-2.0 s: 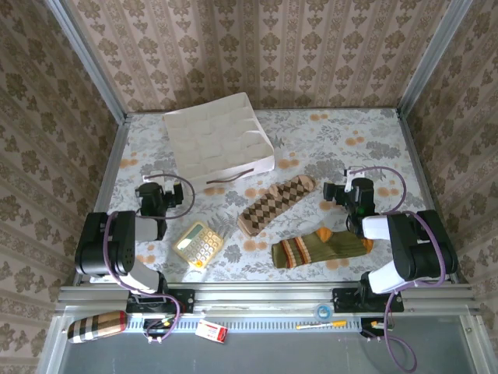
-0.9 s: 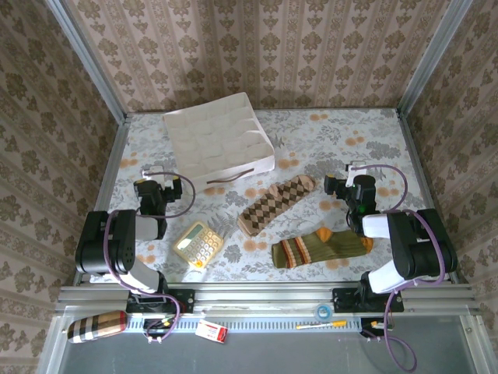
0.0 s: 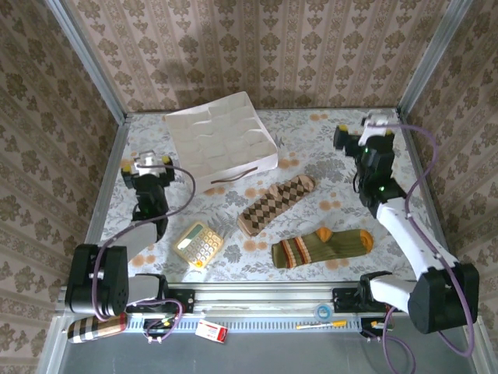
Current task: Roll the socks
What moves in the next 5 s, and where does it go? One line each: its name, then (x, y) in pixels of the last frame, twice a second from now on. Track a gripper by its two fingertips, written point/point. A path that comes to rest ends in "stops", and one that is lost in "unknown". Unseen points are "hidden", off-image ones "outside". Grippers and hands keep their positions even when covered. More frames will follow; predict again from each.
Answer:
brown argyle socks: (275, 203) (275, 203) (273, 202) (270, 200) (268, 200) (268, 200) (269, 199) (270, 198) (271, 196) (272, 195) (274, 192)
robot's left gripper: (131, 165)/(161, 159) (145, 146)/(164, 126) (254, 199)/(256, 199) (262, 219)/(262, 219) (255, 212)/(257, 211) (230, 211)/(232, 209) (221, 214)/(223, 212) (221, 218)/(224, 215) (231, 226)/(234, 221) (241, 224)/(245, 216) (245, 221)/(248, 215)
robot's right gripper: (344, 127)/(377, 130) (331, 142)/(346, 148) (294, 195)/(299, 197) (281, 191)/(285, 193) (278, 192)/(288, 190) (256, 246)/(263, 232) (248, 238)/(251, 229) (251, 233)/(251, 233) (259, 229)/(259, 229) (260, 227)/(260, 227) (260, 217)/(260, 217)

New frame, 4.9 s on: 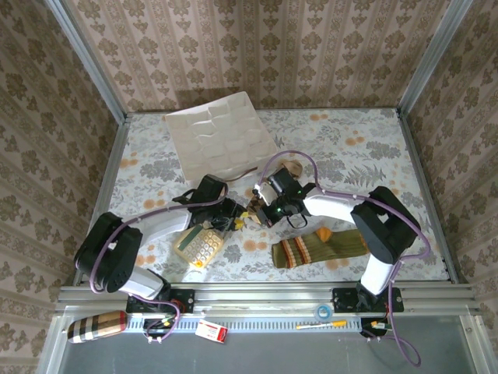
brown argyle socks: (274, 192) (275, 192) (275, 192) (269, 197) (263, 204) (261, 204) (258, 202) (260, 200) (264, 199) (265, 199) (261, 202)
robot's left gripper: (243, 222)/(246, 216) (245, 222)/(249, 215) (247, 219)/(251, 211) (249, 216)/(249, 216) (241, 233)/(241, 233) (240, 233)/(240, 233) (237, 232)/(239, 229) (233, 226)/(239, 214) (242, 224)/(247, 214) (245, 223)/(246, 221) (240, 235)/(240, 235)
robot's right gripper: (259, 217)/(259, 217) (260, 217)/(260, 216) (260, 217)/(260, 217) (260, 221)/(263, 218) (255, 243)/(257, 233) (252, 244)/(253, 235) (247, 232)/(247, 231) (255, 226)/(255, 226) (255, 224)/(255, 223) (255, 224)/(256, 223) (257, 235)/(260, 228)

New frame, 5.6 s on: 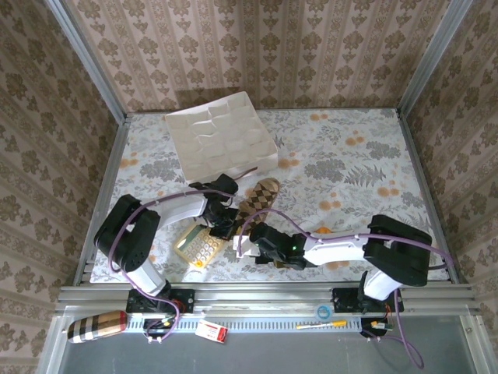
robot's left gripper: (237, 237)/(237, 237) (234, 233)/(235, 231) (229, 224)/(234, 212) (237, 230)/(241, 220) (240, 228)/(244, 221) (242, 225)/(242, 225) (242, 227)/(242, 227) (241, 227)/(241, 227) (232, 228)/(233, 224) (226, 230)/(230, 215) (233, 227)/(238, 212)
robot's right gripper: (250, 245)/(251, 237) (248, 234)/(248, 233) (253, 228)/(253, 228) (253, 225)/(254, 224) (253, 225)/(253, 225) (254, 226)/(255, 224) (256, 241)/(258, 233) (252, 232)/(253, 224) (246, 228)/(246, 228) (247, 226)/(247, 226) (251, 224)/(252, 223)

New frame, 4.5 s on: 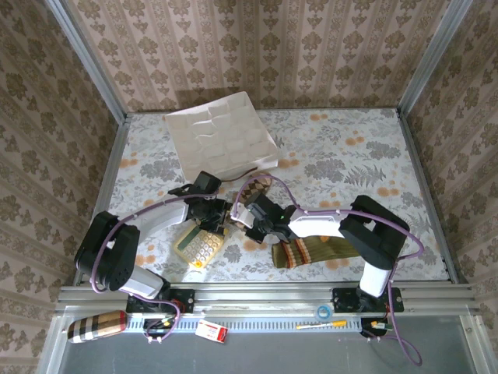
brown argyle socks: (251, 199) (254, 199) (258, 202) (255, 206) (255, 207) (257, 205) (259, 204) (260, 205) (262, 208) stops
robot's left gripper: (226, 230)/(230, 215) (233, 227)/(237, 212) (239, 223)/(239, 223) (237, 232)/(237, 232) (237, 232)/(237, 232) (230, 228)/(236, 214) (238, 220)/(243, 208) (242, 221)/(247, 211) (246, 219)/(248, 216) (245, 230)/(246, 230) (243, 233)/(243, 232)
robot's right gripper: (246, 226)/(247, 226) (251, 224)/(252, 223) (255, 228)/(256, 226) (252, 241)/(255, 229) (248, 235)/(249, 231) (254, 225)/(254, 225) (255, 221)/(255, 221) (256, 220)/(256, 220) (256, 220)/(257, 219) (262, 236)/(267, 228) (252, 241)/(255, 230)

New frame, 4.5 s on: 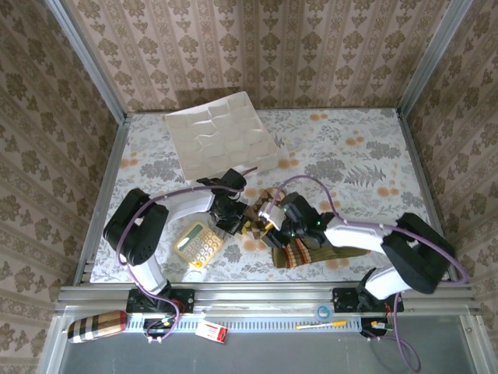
robot's left gripper: (245, 230)/(245, 230) (243, 233)/(243, 232) (240, 230)/(241, 229) (226, 223)/(233, 208) (236, 224)/(242, 214) (242, 226)/(249, 216) (248, 223)/(248, 223) (242, 233)/(242, 233) (242, 233)/(242, 233) (231, 232)/(238, 221) (230, 221)/(237, 211)
robot's right gripper: (262, 236)/(267, 228) (252, 241)/(255, 230) (250, 230)/(250, 230) (253, 227)/(253, 226) (255, 225)/(256, 224) (257, 224)/(257, 223) (257, 225)/(259, 223) (252, 241)/(257, 227) (250, 241)/(252, 231) (249, 232)/(249, 231) (253, 230)/(253, 229)

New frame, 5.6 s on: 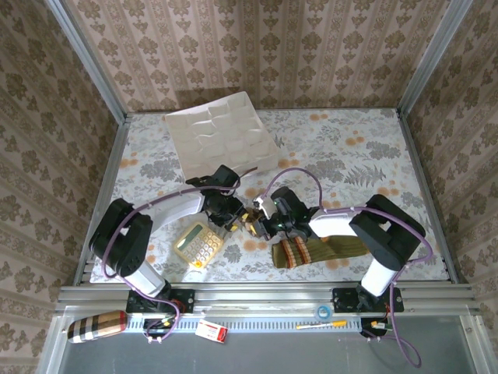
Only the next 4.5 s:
brown argyle socks: (263, 218) (265, 218) (266, 217) (265, 217) (264, 217) (262, 217) (259, 218) (259, 220) (259, 218) (250, 218)
robot's left gripper: (237, 226)/(244, 218) (242, 223)/(250, 216) (251, 218)/(251, 218) (240, 224)/(241, 224) (240, 224)/(241, 224) (234, 225)/(241, 219) (230, 217)/(241, 207) (243, 223)/(252, 216) (253, 223)/(256, 221) (232, 218)/(233, 217)
robot's right gripper: (255, 227)/(255, 226) (257, 224)/(258, 224) (260, 222)/(261, 221) (257, 230)/(264, 221) (247, 236)/(254, 224) (249, 227)/(249, 226) (257, 226)/(257, 226) (260, 226)/(260, 226) (262, 225)/(262, 225) (243, 219)/(247, 212)

